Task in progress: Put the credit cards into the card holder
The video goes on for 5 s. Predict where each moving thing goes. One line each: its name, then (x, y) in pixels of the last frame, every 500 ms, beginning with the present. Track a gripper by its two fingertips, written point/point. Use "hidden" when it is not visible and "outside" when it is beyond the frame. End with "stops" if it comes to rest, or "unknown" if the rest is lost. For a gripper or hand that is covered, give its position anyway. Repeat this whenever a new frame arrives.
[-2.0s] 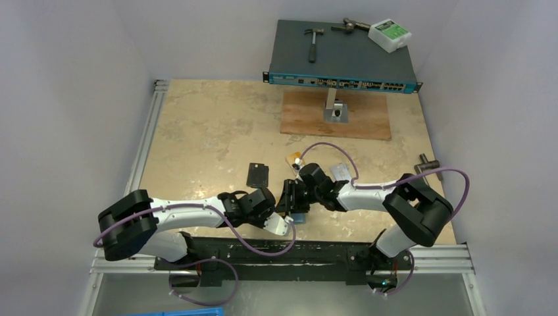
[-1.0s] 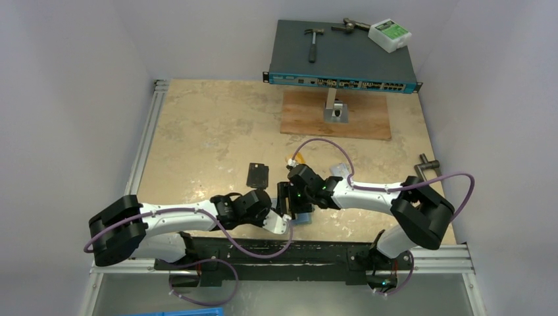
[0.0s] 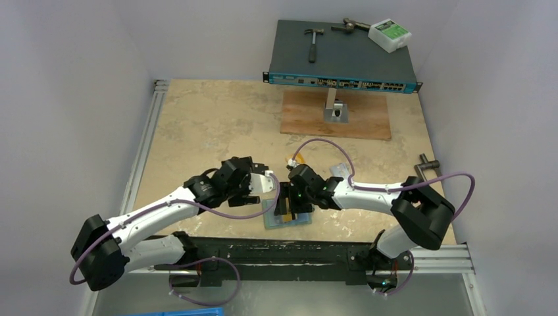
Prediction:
robot's left gripper: (237, 165)/(242, 192) (224, 158)/(234, 184) (241, 166)/(248, 193) (252, 176)/(255, 204) (261, 187)/(258, 213) (264, 191)/(260, 212) (267, 198)/(265, 205) (264, 199)/(263, 200) (254, 174)/(254, 183) (259, 178)/(259, 187) (254, 175)/(252, 185)

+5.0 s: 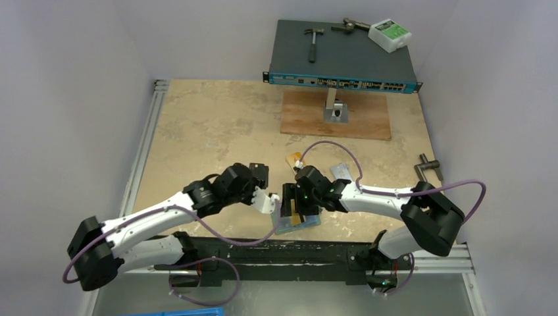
robot's left gripper: (252, 175)/(249, 185) (261, 200)/(255, 209) (273, 205)/(267, 213) (277, 210)/(273, 214) (274, 216)/(271, 218) (274, 217)/(270, 219) (272, 218)/(269, 219) (269, 220)/(267, 221) (270, 220)/(268, 221) (271, 216)/(270, 216) (279, 227)/(278, 228)

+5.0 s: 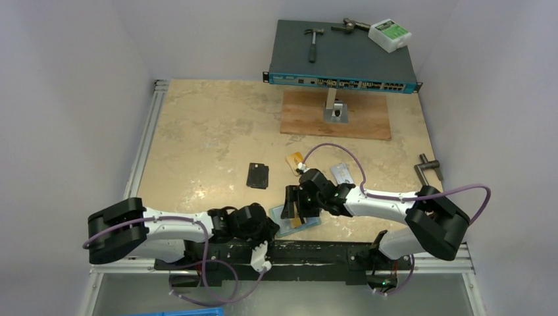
robot's right gripper: (282, 217)/(297, 216) (282, 217)/(298, 216) (289, 216)/(305, 216) (295, 218)/(310, 218) (299, 216)/(310, 216) (300, 203)/(308, 203) (294, 195)/(300, 195) (289, 200)/(294, 200) (288, 201)/(293, 201) (282, 199)/(294, 198) (287, 196)/(301, 195)

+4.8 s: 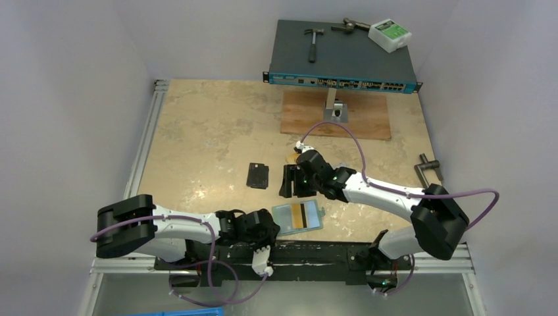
robot's right gripper: (281, 193)/(295, 192) (292, 202)/(306, 202) (293, 206)/(307, 207) (291, 204)/(305, 205) (289, 197)/(301, 198) (289, 196)/(292, 196) (291, 198)/(292, 198) (290, 202)/(291, 202) (288, 203)/(292, 203) (294, 198)/(301, 199) (301, 207)/(308, 208)

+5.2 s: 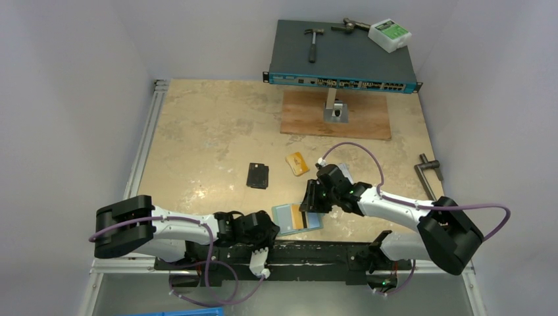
gold card with black stripe: (299, 216) (299, 216) (298, 216) (297, 216) (295, 217) (289, 218) (284, 219) (284, 218) (285, 216) stops
robot's left gripper: (279, 231)/(278, 231) (279, 231)/(278, 231) (279, 230)/(278, 231) (279, 230)/(278, 231) (279, 230)/(278, 231) (279, 231)/(278, 231) (278, 231)/(278, 231) (277, 231)/(276, 231) (277, 230)/(276, 230) (278, 215)/(269, 220) (298, 162)/(284, 188)
robot's right gripper: (300, 209)/(307, 209) (299, 208)/(305, 209) (300, 212)/(308, 213) (298, 212)/(305, 213) (298, 213)/(304, 213) (290, 215)/(296, 215) (286, 216)/(292, 216) (287, 209)/(296, 209) (286, 216)/(293, 215) (306, 169)/(322, 172) (335, 152)/(357, 162)

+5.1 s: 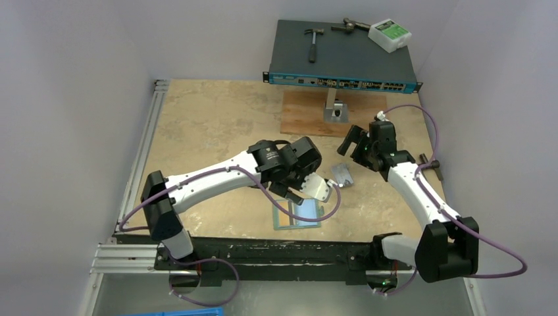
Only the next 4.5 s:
silver credit card: (342, 175) (342, 175) (342, 175) (342, 175) (340, 177) (335, 182) (332, 183) (332, 183) (332, 183) hidden
robot's left gripper: (297, 159)/(285, 186) (295, 157)/(289, 184) (295, 156)/(292, 183) (295, 161)/(293, 187) (294, 162)/(292, 188) (294, 161)/(292, 188) (302, 160)/(300, 186) (311, 151)/(311, 177) (326, 162)/(322, 188) (333, 162)/(328, 188)
robot's right gripper: (339, 150)/(361, 161) (350, 157)/(372, 170) (351, 155)/(372, 169) (343, 160)/(361, 171) (332, 158)/(348, 169) (324, 169)/(339, 180) (331, 173)/(347, 186) (333, 178)/(347, 188) (331, 177)/(344, 187) (336, 175)/(346, 185)

